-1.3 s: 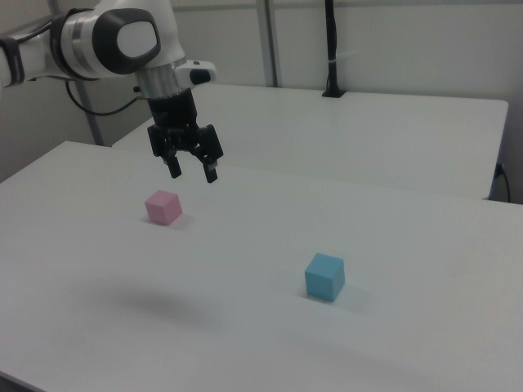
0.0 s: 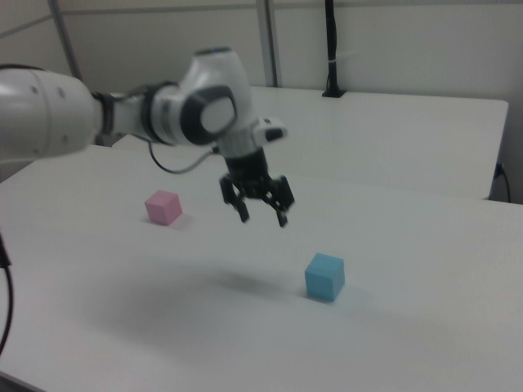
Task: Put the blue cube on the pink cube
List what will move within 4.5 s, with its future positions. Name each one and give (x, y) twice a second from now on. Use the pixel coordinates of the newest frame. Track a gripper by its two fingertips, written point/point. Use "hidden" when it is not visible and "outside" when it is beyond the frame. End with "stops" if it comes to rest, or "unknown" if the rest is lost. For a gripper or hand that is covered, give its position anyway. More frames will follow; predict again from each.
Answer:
blue cube: (325, 277) (325, 277) (291, 243) (257, 209) (219, 179) (176, 169) (163, 184) (161, 188) stops
gripper: (284, 225)/(249, 221) (336, 261)/(298, 257) (349, 286)/(313, 282) (329, 254)/(306, 252) (230, 186)/(209, 184) (182, 179)/(163, 178) (174, 194)/(157, 193) (171, 196)/(153, 195) (173, 193)/(148, 190) (188, 153)/(161, 151)

